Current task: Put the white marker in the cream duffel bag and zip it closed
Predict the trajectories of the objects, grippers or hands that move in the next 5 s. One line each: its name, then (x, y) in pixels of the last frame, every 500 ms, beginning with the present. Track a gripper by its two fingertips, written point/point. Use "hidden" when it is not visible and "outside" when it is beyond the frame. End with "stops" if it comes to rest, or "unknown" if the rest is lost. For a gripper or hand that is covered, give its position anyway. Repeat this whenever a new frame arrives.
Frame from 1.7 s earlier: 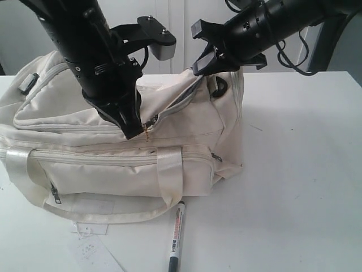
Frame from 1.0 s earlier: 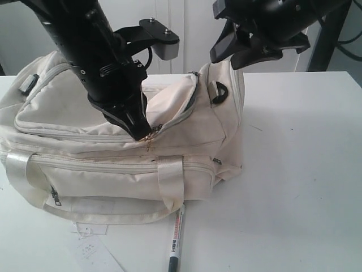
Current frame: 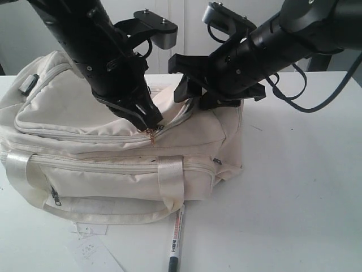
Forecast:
cream duffel bag: (120, 137) (120, 137) (120, 137) (120, 137) (120, 137) (121, 136) (123, 136) (125, 135) (125, 135) (127, 135) (129, 135)
left gripper: (151, 128)/(158, 123) (146, 132)/(153, 127) (138, 136)/(144, 131) (127, 137)/(133, 133) (119, 137)/(126, 132) (115, 136)/(122, 132) (111, 133)/(118, 129) (101, 126)/(108, 122) (89, 130)/(96, 126) (78, 127)/(85, 123) (68, 122)/(75, 117)
right gripper: (177, 100)/(203, 107) (186, 103)/(200, 108) (191, 105)/(199, 108) (191, 105)/(199, 108) (193, 104)/(201, 107) (197, 102)/(206, 105) (201, 101)/(210, 103) (203, 100)/(212, 103) (203, 100)/(213, 103) (206, 100)/(215, 102) (209, 99)/(218, 101)

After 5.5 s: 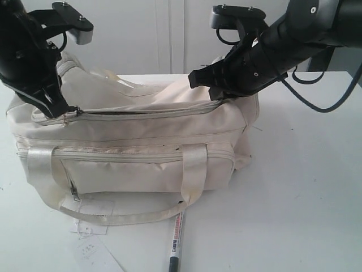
left gripper: (58, 117)/(64, 112) (48, 125)/(55, 120) (36, 125)/(42, 120) (35, 124)/(42, 119) (36, 124)/(42, 119) (36, 124)/(42, 119) (36, 124)/(43, 119) (36, 124)/(42, 119) (30, 123)/(37, 118) (25, 121)/(32, 116) (21, 120)/(28, 116)
right gripper: (213, 99)/(221, 101) (214, 99)/(223, 101) (215, 100)/(223, 101) (198, 72)/(212, 80) (120, 109)/(147, 130) (97, 125)/(121, 153) (92, 127)/(111, 161) (93, 119)/(116, 155) (95, 119)/(119, 156) (98, 120)/(122, 157) (100, 120)/(124, 157)

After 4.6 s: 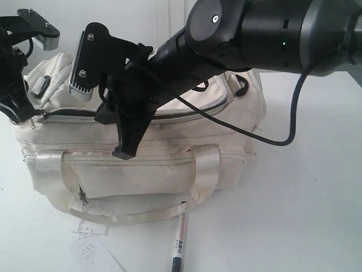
left gripper: (24, 121)/(31, 116) (20, 120)/(27, 116) (20, 120)/(27, 116) (20, 121)/(27, 116) (21, 121)/(27, 117) (21, 122)/(28, 117) (20, 121)/(27, 117) (17, 119)/(24, 115) (18, 118)/(25, 114) (19, 113)/(26, 108) (23, 110)/(30, 105)
right gripper: (98, 120)/(122, 157) (100, 120)/(124, 158) (93, 109)/(110, 139) (93, 111)/(110, 144) (94, 112)/(110, 148) (94, 113)/(109, 152) (96, 110)/(111, 147) (97, 107)/(111, 145) (97, 105)/(110, 143) stops

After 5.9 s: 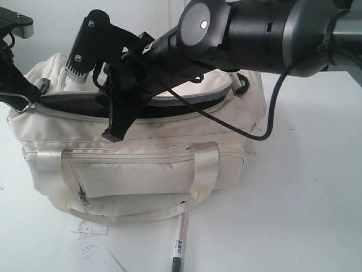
cream duffel bag: (137, 132) (137, 133) (137, 133) (137, 132) (138, 125) (140, 118) (141, 113) stops
left gripper: (29, 106)/(37, 99) (19, 108)/(24, 100) (17, 129)/(31, 111) (17, 149)/(41, 123) (23, 148)/(41, 129) (28, 146)/(42, 134) (31, 145)/(41, 137) (28, 145)/(40, 137) (16, 117)/(20, 107) (44, 170)/(59, 144) (102, 222)/(116, 200)
right gripper: (97, 100)/(111, 139) (104, 96)/(117, 134) (105, 95)/(117, 133) (105, 90)/(115, 127) (106, 57)/(111, 95) (107, 25)/(108, 64) (109, 3)/(107, 35) (111, 0)/(110, 20) (111, 0)/(110, 18) stops

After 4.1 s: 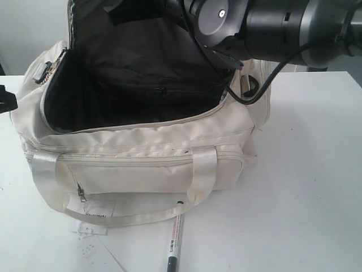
left gripper: (14, 109)/(15, 99) (52, 185)/(70, 156) (114, 232)/(127, 211) (167, 264)/(176, 251) (178, 258)/(198, 253) (158, 241)/(194, 245) (157, 243)/(195, 248) (157, 246)/(194, 251) (160, 248)/(193, 253) (169, 249)/(189, 252) (174, 252)/(186, 253)

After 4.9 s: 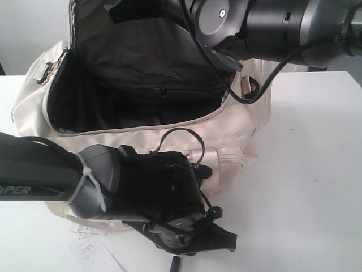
white marker: (180, 238) hidden hidden hidden (71, 65) (76, 48) hidden hidden hidden hidden hidden
left gripper: (174, 249)/(187, 251) (172, 261)/(184, 262) (161, 253)/(172, 254) (119, 167)/(128, 167) (76, 81)/(85, 81) (75, 53)/(81, 50) (82, 55)/(87, 47) (87, 68)/(92, 53) (93, 81)/(98, 59) (70, 53)/(67, 29) outside

